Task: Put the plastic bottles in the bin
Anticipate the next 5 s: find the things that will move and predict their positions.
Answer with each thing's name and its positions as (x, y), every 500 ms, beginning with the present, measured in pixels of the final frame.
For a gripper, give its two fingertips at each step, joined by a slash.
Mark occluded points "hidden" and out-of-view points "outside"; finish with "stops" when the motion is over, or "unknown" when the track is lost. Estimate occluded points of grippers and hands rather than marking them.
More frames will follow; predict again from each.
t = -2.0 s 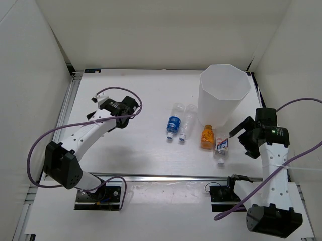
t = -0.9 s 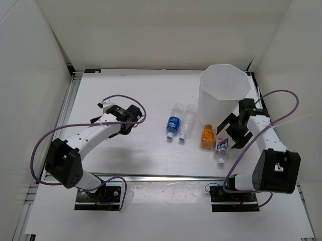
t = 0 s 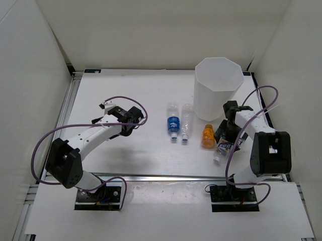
clear bottle with white, blue and orange label: (226, 145) (239, 128) (252, 64) (222, 73) hidden hidden hidden hidden hidden hidden hidden
blue-label bottle: (173, 120) (173, 120) (173, 120) (173, 120) (173, 120) (172, 120) (168, 118) (170, 89) (192, 53) (209, 73) hidden
robot's left gripper: (95, 137)/(111, 130) (95, 137)/(111, 131) (103, 132)/(120, 127) (128, 108)/(147, 106) (156, 102)/(172, 102) (163, 107)/(178, 107) (168, 115)/(176, 114) (164, 57)/(173, 54) (183, 33)/(191, 30) (196, 57)/(210, 56) (150, 73)/(168, 72)
robot's right gripper: (219, 143)/(234, 151) (235, 125)/(243, 132) (246, 42)/(255, 50) (219, 59)/(236, 68) (231, 69)/(249, 80) (230, 73)/(248, 85) (232, 76)/(250, 87) (234, 77)/(252, 89) (238, 79)/(257, 91) (239, 90)/(257, 102) (219, 129)/(234, 140)

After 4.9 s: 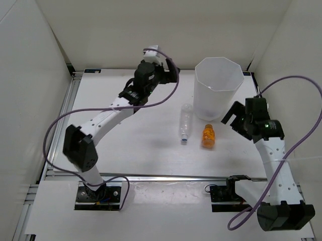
small orange bottle: (208, 137) (208, 137) (211, 133) (223, 107) (226, 83) (215, 79) (222, 88) stops
clear unlabelled bottle: (185, 123) (185, 123) (185, 123) (185, 123) (185, 123) (185, 123) (184, 123) (181, 118) (170, 83) (192, 25) (211, 55)
robot's left gripper: (161, 69)/(178, 69) (142, 90)/(160, 90) (143, 94)/(160, 94) (142, 95)/(159, 95) (149, 97)/(166, 98) (169, 98)/(184, 100) (180, 114)/(193, 115) (182, 123)/(191, 123) (166, 88)/(176, 87) (188, 21)/(197, 21) (205, 51)/(218, 50)
robot's right gripper: (223, 121)/(239, 131) (209, 135)/(223, 145) (204, 133)/(218, 141) (212, 130)/(223, 137) (229, 64)/(243, 71) (223, 65)/(240, 75) (236, 68)/(254, 78) (234, 77)/(251, 87) (232, 81)/(249, 91) (234, 81)/(251, 92) (241, 83)/(259, 94)

